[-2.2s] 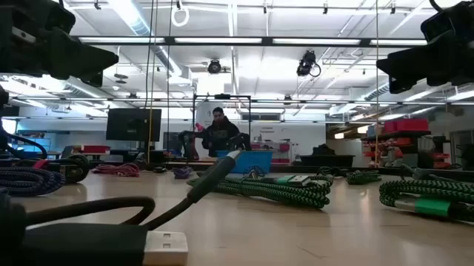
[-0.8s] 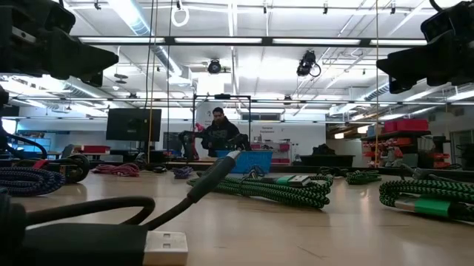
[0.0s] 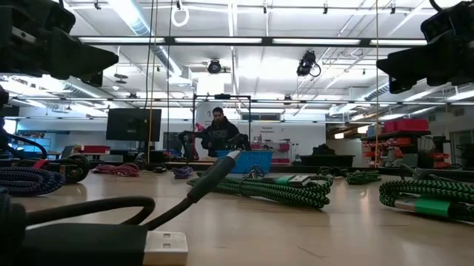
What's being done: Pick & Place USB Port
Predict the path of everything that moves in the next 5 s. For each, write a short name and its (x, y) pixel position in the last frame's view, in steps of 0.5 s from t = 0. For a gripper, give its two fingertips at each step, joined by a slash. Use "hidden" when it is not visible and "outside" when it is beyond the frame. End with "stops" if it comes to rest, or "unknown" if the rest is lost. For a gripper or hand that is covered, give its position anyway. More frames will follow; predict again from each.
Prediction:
robot's left gripper: (116, 59)/(112, 57) (116, 59)/(112, 56) (115, 19)/(111, 15) (121, 24)/(118, 20) (121, 25)/(119, 21) (122, 27)/(119, 23) (122, 27)/(119, 23) (122, 28)/(119, 24) stops
robot's right gripper: (387, 61)/(377, 66) (386, 21)/(376, 30) (357, 66)/(356, 72) (337, 110)/(338, 109) (330, 152)/(329, 144) (333, 171)/(329, 157) (330, 181)/(325, 166) (328, 178)/(326, 174) (322, 171)/(318, 162) (317, 180)/(309, 166) (318, 188)/(317, 187)

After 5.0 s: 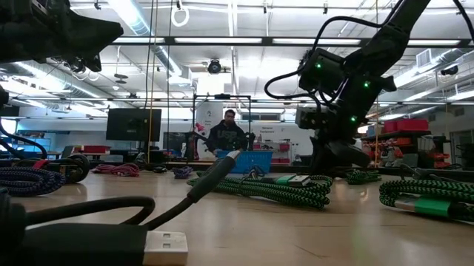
dark braided USB cable bundle: (331, 172) (303, 147) (267, 103) (263, 112) (255, 125) hidden hidden hidden hidden hidden hidden
robot's right gripper: (318, 188)/(317, 187) (281, 148)/(281, 148) (253, 96)/(253, 96) (248, 108)/(248, 108) (239, 126)/(239, 126) (238, 125)/(239, 124) (236, 124)/(239, 121) (233, 99)/(232, 98) (332, 155)/(320, 152) (361, 172)/(348, 166) (367, 152)/(354, 148)

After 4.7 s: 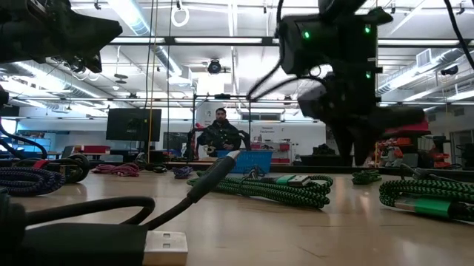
green braided USB cable bundle: (366, 177) (366, 177) (366, 177) (369, 177) (374, 177) (378, 177) stops
robot's left gripper: (121, 29)/(118, 25) (121, 32)/(118, 28) (121, 31)/(118, 28) (121, 32)/(118, 28) (121, 32)/(118, 28) (121, 33)/(118, 29) (121, 32)/(118, 29) (121, 33)/(118, 29) (121, 32)/(118, 29) (118, 27)/(114, 21) (116, 20)/(112, 15)
robot's right gripper: (359, 166)/(346, 160) (373, 153)/(360, 150) (371, 174)/(356, 169) (354, 182)/(341, 177) (359, 191)/(346, 185) (364, 178)/(350, 171) (371, 166)/(356, 156) (369, 180)/(369, 170) (361, 182)/(361, 172) (352, 158)/(360, 153) (364, 149)/(381, 147)

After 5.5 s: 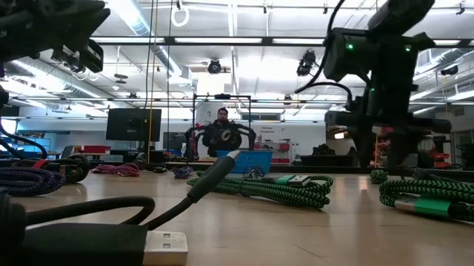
green braided USB cable bundle: (378, 177) (378, 176) (357, 162) (282, 96) (225, 28) hidden hidden hidden hidden hidden hidden
robot's left gripper: (108, 11)/(103, 5) (107, 10)/(102, 4) (106, 9)/(100, 3) (115, 17)/(111, 12) (113, 14)/(109, 8) (128, 14)/outside outside outside outside outside outside
robot's right gripper: (363, 172)/(388, 174) (363, 181)/(389, 184) (384, 191)/(387, 191) (287, 123)/(289, 124) (224, 13)/(225, 16) outside outside outside outside outside outside

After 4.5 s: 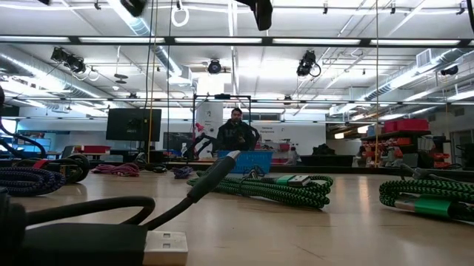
black USB cable with red strap: (51, 169) (51, 169) (51, 169) (51, 169) (51, 169) (51, 169) (51, 169) (51, 169) (51, 169) (54, 169) (77, 147)
robot's left gripper: outside outside outside outside outside outside outside (35, 122)/(6, 120) (55, 139)/(30, 141) (58, 166)/(29, 171) (68, 171)/(61, 173)

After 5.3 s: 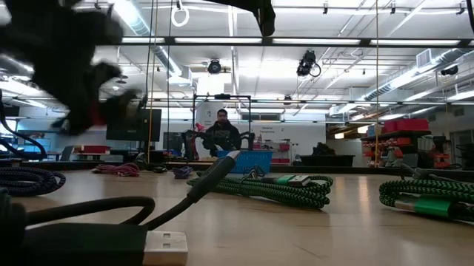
black USB cable with red strap: (99, 115) hidden hidden hidden hidden hidden hidden hidden (205, 27) (239, 82) (250, 104)
robot's left gripper: (102, 111)/(97, 111) outside outside outside outside outside outside outside outside outside outside
robot's right gripper: outside outside outside outside outside outside outside outside (200, 7)/(200, 7) (232, 72)/(233, 72) (244, 94)/(244, 94)

